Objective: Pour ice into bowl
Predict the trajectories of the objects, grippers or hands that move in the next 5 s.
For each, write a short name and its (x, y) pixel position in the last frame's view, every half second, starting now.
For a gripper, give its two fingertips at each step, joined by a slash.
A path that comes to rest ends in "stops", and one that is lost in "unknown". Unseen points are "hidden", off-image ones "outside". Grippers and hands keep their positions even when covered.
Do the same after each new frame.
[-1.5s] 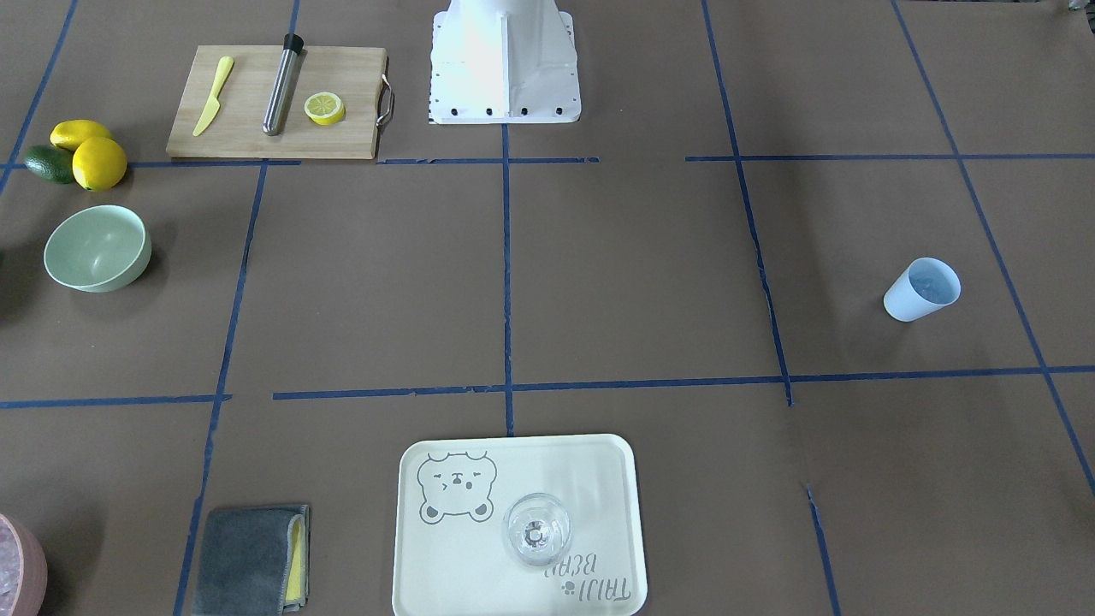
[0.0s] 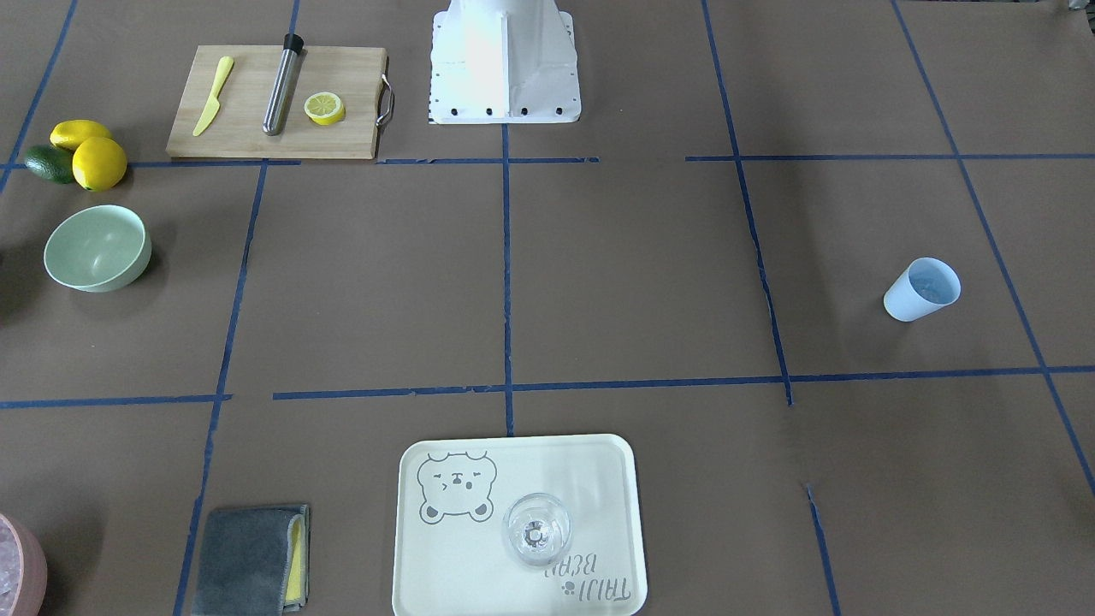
light green bowl: (98, 248) (98, 248) (98, 248) (98, 248) (98, 248) (98, 248) (108, 247) (119, 245) (190, 249) (340, 260) (490, 270)
robot's right gripper: outside outside (3, 235)/outside (35, 245)/outside (38, 254)/outside (52, 279)/outside (91, 271)/(37, 292) (93, 269)/(82, 274) (109, 279)/(107, 280) (234, 305)/(231, 306) (431, 289)/(429, 289)

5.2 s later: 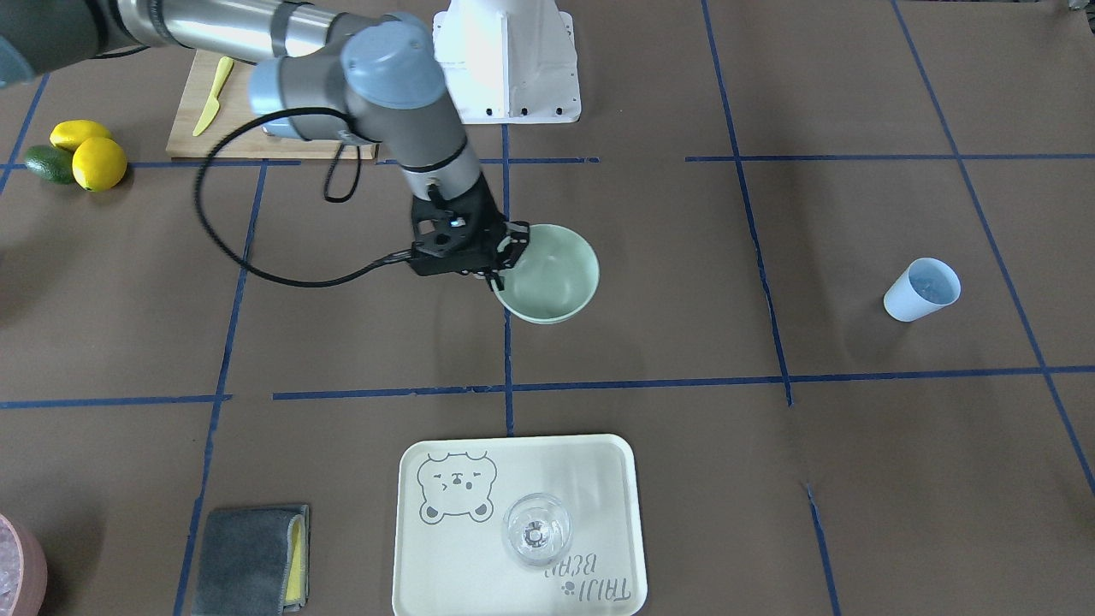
light green bowl: (546, 274) (613, 270) (640, 269) stops
robot's left gripper: outside outside outside outside outside outside outside (1048, 260)/(983, 235) (970, 231)/(911, 219) (957, 236)/(899, 235) (960, 263)/(902, 265)
robot's right gripper: (503, 287)/(501, 287) (590, 277)/(587, 277) (609, 280)/(596, 281) (627, 278)/(567, 283) (487, 293)/(412, 303) (178, 323)/(88, 355) outside outside stops

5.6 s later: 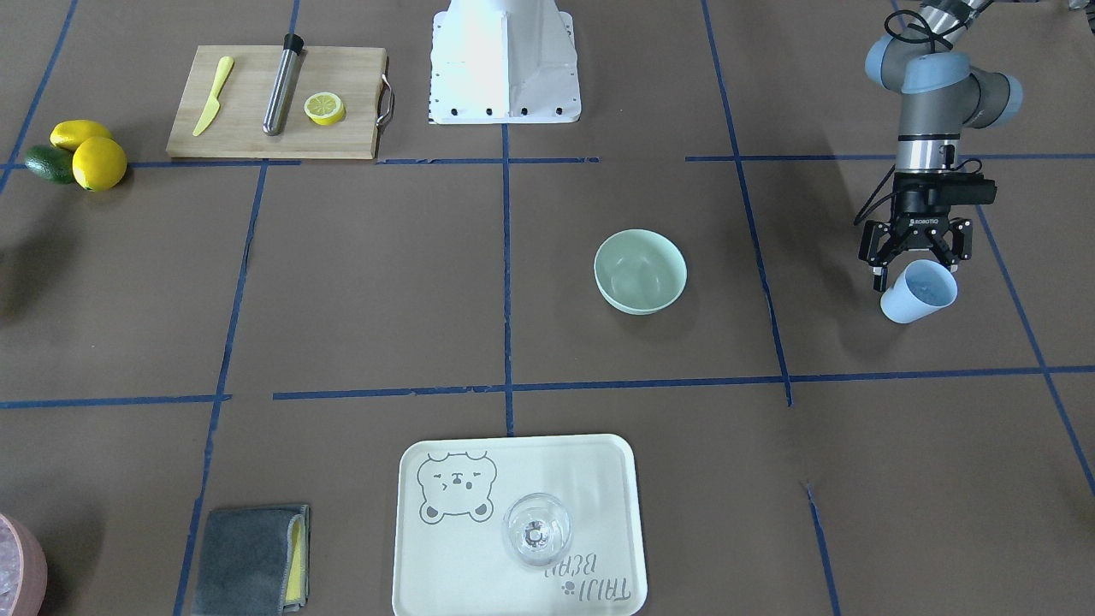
light blue cup: (919, 291) (919, 291) (919, 291) (920, 292) (920, 292) (914, 288) (908, 285) (898, 288) (887, 292) (854, 290) (804, 284)
ice cubes: hidden hidden hidden hidden hidden hidden (909, 287) (899, 291) (888, 296) hidden hidden
robot's left gripper: (940, 288)/(882, 290) (939, 294)/(882, 295) (942, 295)/(886, 297) (944, 301)/(887, 303) (941, 304)/(884, 306) (935, 309)/(891, 311) (925, 304)/(881, 302) (907, 306)/(859, 296) (891, 316)/(842, 304) (889, 325)/(837, 316) (826, 324)/(776, 318)

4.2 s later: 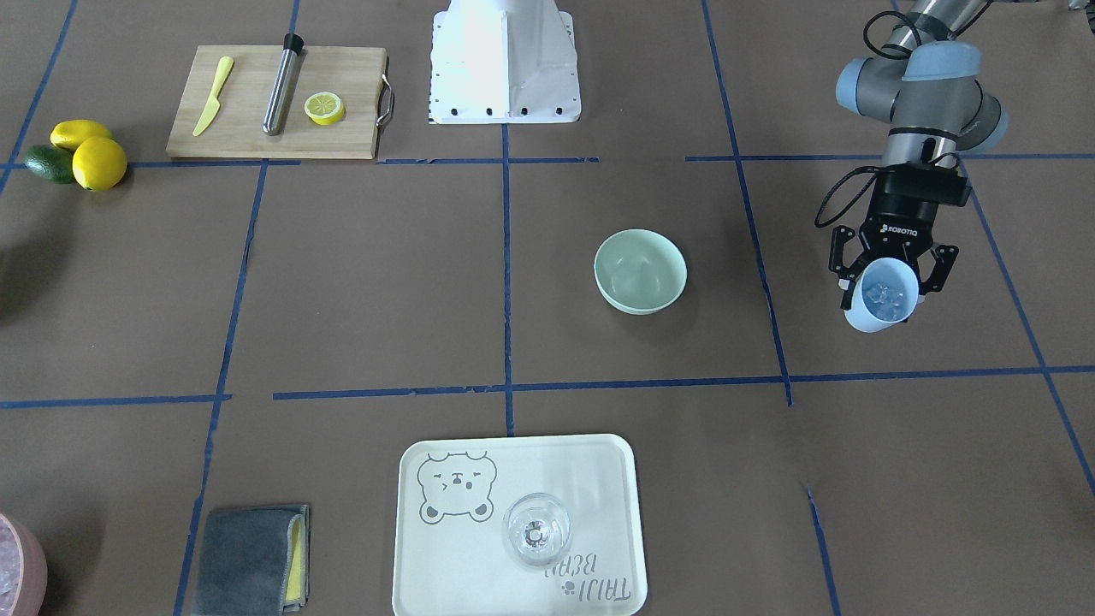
light blue cup: (883, 294) (834, 288) (784, 281) (735, 274) (726, 275) (721, 273) (715, 270) (711, 268) (707, 267) (702, 257) (698, 247)
ice cubes: (883, 298) hidden hidden hidden hidden hidden hidden hidden (635, 277) stops
robot's left gripper: (899, 320)/(848, 310) (865, 326)/(814, 317) (805, 315)/(758, 311) (759, 292)/(723, 294) (744, 294)/(721, 298) (738, 291)/(728, 297) (719, 281)/(720, 288) (716, 280)/(724, 287) (709, 277)/(721, 285) (707, 275)/(719, 283) (704, 259)/(708, 272)

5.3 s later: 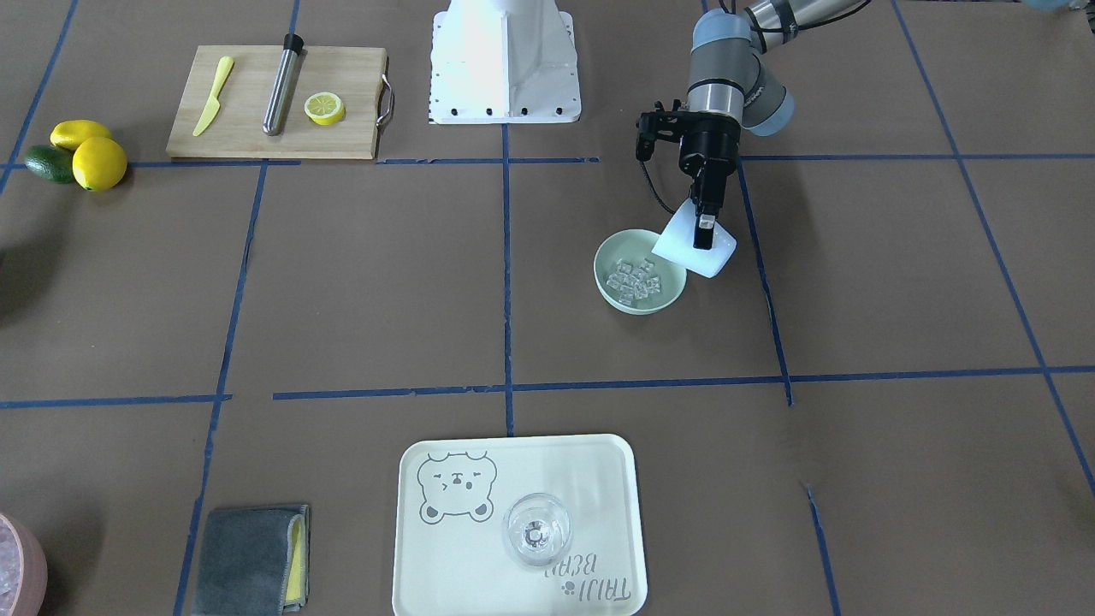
light blue cup: (695, 240) (699, 230) (703, 221) (754, 223) (855, 240) (899, 252) (928, 264) (930, 268) (910, 266) (896, 265) (896, 265)
robot's left gripper: (704, 250)/(695, 264) (702, 244)/(671, 245) (710, 239)/(667, 227) (752, 248)/(708, 235) (860, 265)/(816, 255) (948, 278)/(903, 276) (962, 286)/(918, 287) (938, 286)/(897, 286) (917, 283)/(876, 282) (918, 274)/(860, 270) (939, 269)/(877, 261)

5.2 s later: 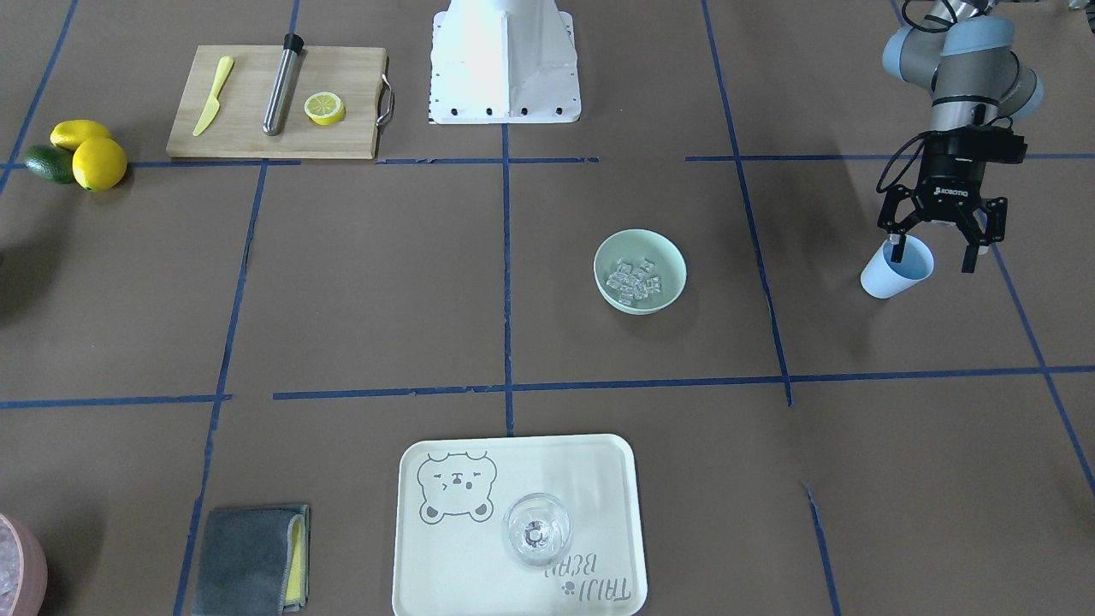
robot's left gripper: (965, 272)/(898, 263) (1059, 277)/(981, 262) outside/(1093, 232) outside outside outside stops
robot's right gripper: outside outside outside outside outside (204, 229)/(134, 251) (462, 228)/(395, 244) (614, 258)/(549, 263) (626, 281)/(569, 283) (612, 285)/(578, 286) (602, 284)/(599, 284)

